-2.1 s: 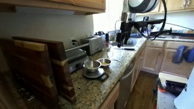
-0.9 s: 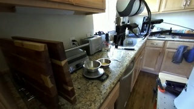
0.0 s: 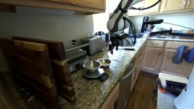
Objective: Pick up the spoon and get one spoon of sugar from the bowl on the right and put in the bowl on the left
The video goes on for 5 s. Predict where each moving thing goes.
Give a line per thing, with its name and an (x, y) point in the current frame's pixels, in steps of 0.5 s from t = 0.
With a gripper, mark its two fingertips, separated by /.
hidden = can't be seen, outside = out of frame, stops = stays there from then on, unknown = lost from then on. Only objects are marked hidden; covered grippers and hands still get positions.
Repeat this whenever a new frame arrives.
metal spoon: (114, 59) (114, 59) (114, 59) (114, 59) (114, 59) (114, 59) (114, 58) (111, 54) (110, 55) (110, 56) (110, 57)
gripper: (117, 50)/(112, 53) (116, 50)/(112, 54) (115, 53)/(111, 56) (114, 57)/(110, 60) (112, 58)/(110, 59) (112, 58)/(111, 58) (112, 58)/(112, 58) (110, 54)/(110, 54) (109, 54)/(109, 54) (111, 56)/(111, 57) (112, 57)/(112, 57)

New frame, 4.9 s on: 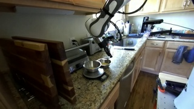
metal spoon: (110, 57) (111, 57) (110, 57) (109, 57) (108, 55) (108, 55) (108, 56) (107, 58) stops
gripper: (111, 57)/(112, 57) (112, 57)/(113, 57) (112, 56)/(112, 57) (110, 56)/(111, 57) (109, 55)/(110, 56) (108, 56)/(109, 56) (109, 56)/(110, 57) (108, 57)/(109, 58) (107, 58)/(108, 59) (107, 60)/(107, 60) (107, 62)/(108, 62)

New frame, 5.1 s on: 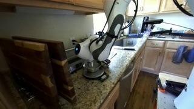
gripper: (107, 62)/(108, 62) (106, 61)/(107, 62) (103, 57)/(103, 58) (103, 56)/(105, 57) (102, 52)/(107, 54) (103, 52)/(109, 55) (103, 55)/(109, 59) (103, 57)/(109, 61) (102, 58)/(108, 62) (103, 58)/(108, 61) (104, 59)/(107, 61)

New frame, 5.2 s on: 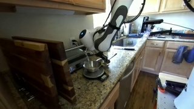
gripper: (104, 59)/(106, 61) (103, 58)/(108, 61) (103, 57)/(108, 61) (105, 58)/(109, 62) (107, 60)/(109, 62) (107, 61)/(109, 63) (108, 62)/(108, 62) (108, 62)/(108, 62) (107, 62)/(107, 62) stops

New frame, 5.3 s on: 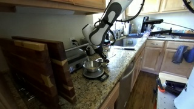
metal spoon: (107, 59) (107, 58) (106, 56) (103, 55) (99, 56) (95, 57) (96, 56) (95, 56) (94, 57) (95, 56) (96, 56)
gripper: (106, 61)/(106, 61) (105, 59)/(106, 59) (105, 57)/(105, 58) (103, 54)/(104, 55) (99, 56)/(99, 56) (95, 56)/(96, 57) (96, 56)/(96, 56) (95, 56)/(96, 56) (94, 56)/(94, 56) (94, 54)/(95, 54) (96, 51)/(96, 52)

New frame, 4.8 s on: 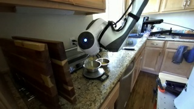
metal spoon: (96, 56) (96, 56) (96, 56) (97, 55) (100, 51) (104, 48) (109, 46) (112, 48) (112, 51) (111, 55) (111, 58)
gripper: (95, 52)/(96, 53) (96, 51)/(96, 52) (96, 50)/(96, 51) (97, 50)/(97, 51) (99, 49)/(99, 50) (104, 47)/(105, 47) (109, 46)/(109, 46) (111, 48)/(111, 48) (110, 51)/(110, 51) (110, 54)/(110, 54) (110, 58)/(110, 58)

